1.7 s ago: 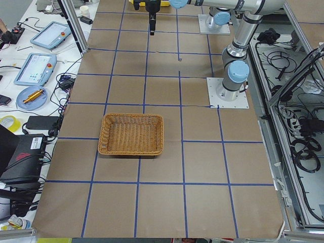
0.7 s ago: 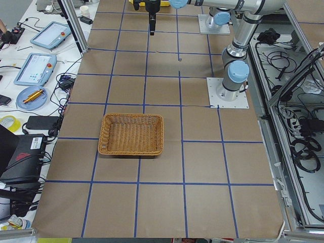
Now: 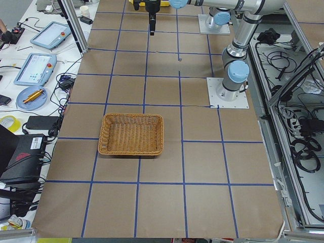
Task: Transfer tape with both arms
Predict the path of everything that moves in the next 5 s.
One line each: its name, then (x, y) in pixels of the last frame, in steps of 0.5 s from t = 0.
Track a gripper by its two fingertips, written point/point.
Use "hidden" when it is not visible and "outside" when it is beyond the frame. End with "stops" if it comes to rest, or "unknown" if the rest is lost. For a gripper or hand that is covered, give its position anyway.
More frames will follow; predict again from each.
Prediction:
robot's right gripper: outside outside outside outside outside outside outside (151, 3)/outside outside outside outside

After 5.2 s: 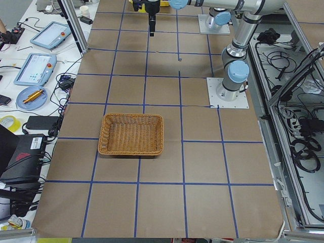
yellow tape roll: (144, 8) (139, 29) (136, 45) (137, 48) (138, 51) (138, 51) (137, 50) (135, 51) (130, 56) (126, 62) (128, 99)
robot's left gripper: (152, 37)/(151, 27) (144, 40)/(143, 30) (139, 54)/(137, 44) (144, 60)/(137, 50) (152, 57)/(143, 50) (149, 52)/(140, 46) (146, 54)/(138, 48) (139, 53)/(138, 51) (130, 58)/(129, 55) (126, 80)/(126, 77) (131, 115)/(131, 112)
robot's right gripper: (141, 11)/(142, 9) (134, 36)/(134, 34) (136, 50)/(137, 48) (138, 53)/(139, 51) (134, 42)/(137, 36) (140, 16)/(142, 9) outside outside outside stops

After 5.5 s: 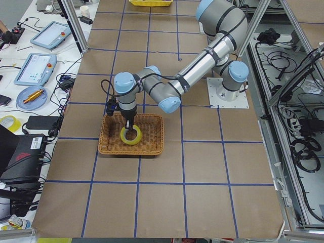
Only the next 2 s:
robot's left gripper: (131, 129)/(132, 125) (135, 111)/(136, 100) (148, 58)/(146, 48) (155, 35)/(154, 25) (154, 35)/(154, 25)

